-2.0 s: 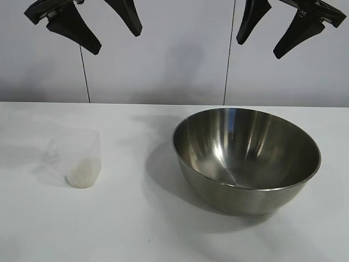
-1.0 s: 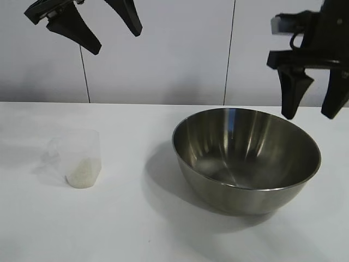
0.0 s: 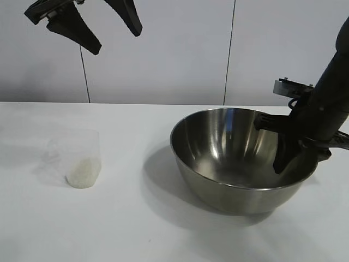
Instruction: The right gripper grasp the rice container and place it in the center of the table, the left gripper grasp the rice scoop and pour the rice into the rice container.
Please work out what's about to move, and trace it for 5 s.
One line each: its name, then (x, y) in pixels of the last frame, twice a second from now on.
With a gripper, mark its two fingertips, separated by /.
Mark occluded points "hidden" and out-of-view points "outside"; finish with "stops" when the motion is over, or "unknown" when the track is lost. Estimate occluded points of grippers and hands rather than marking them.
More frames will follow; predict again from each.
stainless steel bowl: (244, 160) (233, 151) (201, 141) (183, 156) (178, 160) stops
left gripper: (98, 52)/(139, 34) (98, 52)/(139, 34) (98, 52)/(139, 34) (98, 52)/(139, 34) (98, 52)/(139, 34) (98, 52)/(139, 34) (98, 51)/(139, 33) (99, 50)/(139, 32) (83, 41)/(124, 28) (63, 33)/(102, 26) (31, 82)/(31, 74)
right gripper: (278, 172)/(305, 168) (280, 158)/(291, 160) (251, 149)/(261, 151) (234, 166)/(243, 167) (212, 152)/(242, 159) (241, 113)/(276, 120) (260, 56)/(297, 66) (259, 46)/(297, 57) stops

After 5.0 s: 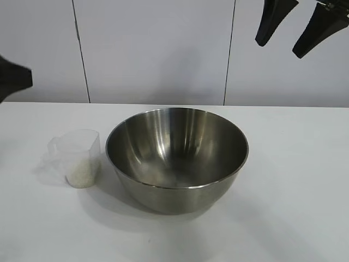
clear plastic rice scoop: (77, 158) (77, 158) (77, 158) (77, 158) (77, 158) (77, 158) (77, 158) (68, 158) (64, 127) (143, 95) (153, 104)
white rice grains: (83, 173) (83, 173) (83, 173) (83, 173) (83, 173) (83, 173) (83, 173) (75, 174) (72, 142) (142, 115) (150, 114)
left gripper: (31, 82)/(31, 74) (10, 143)/(23, 117) (16, 196)/(33, 164) (15, 193)/(37, 162) (24, 207)/(44, 181) (37, 198)/(53, 175) (47, 172)/(59, 154) (49, 170)/(53, 149) (45, 134)/(48, 116) (120, 102)/(128, 77) (130, 123)/(148, 79)

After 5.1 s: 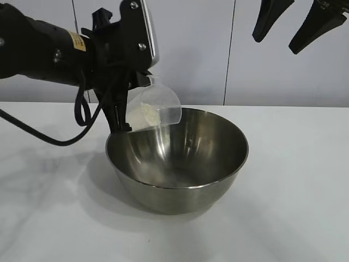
clear plastic rice scoop: (152, 106) (155, 91) (157, 96) (157, 97) (128, 87) (86, 72) (48, 61) (38, 75) (35, 84) (58, 119) (67, 146)
white rice grains: (149, 115) hidden (172, 162) (175, 172) stops
left gripper: (129, 129)/(149, 81) (126, 107)/(159, 74) (130, 101)/(167, 72) (131, 101)/(168, 72) (106, 111)/(126, 65) (64, 82)/(83, 49) (26, 62)/(43, 37) (19, 81)/(30, 45) (31, 78)/(30, 74) (53, 122)/(39, 110) (59, 154)/(47, 138)

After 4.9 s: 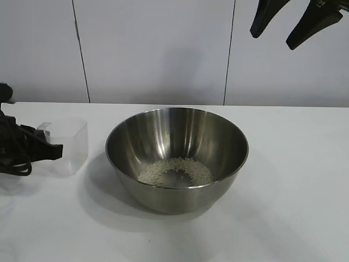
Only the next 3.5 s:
clear plastic rice scoop: (66, 145) (73, 149) stops
left gripper: (62, 152)/(48, 135) (46, 168)/(44, 152) (33, 97)/(25, 87) (24, 36)/(59, 33) (84, 42)/(127, 29) (85, 35)/(134, 19) stops

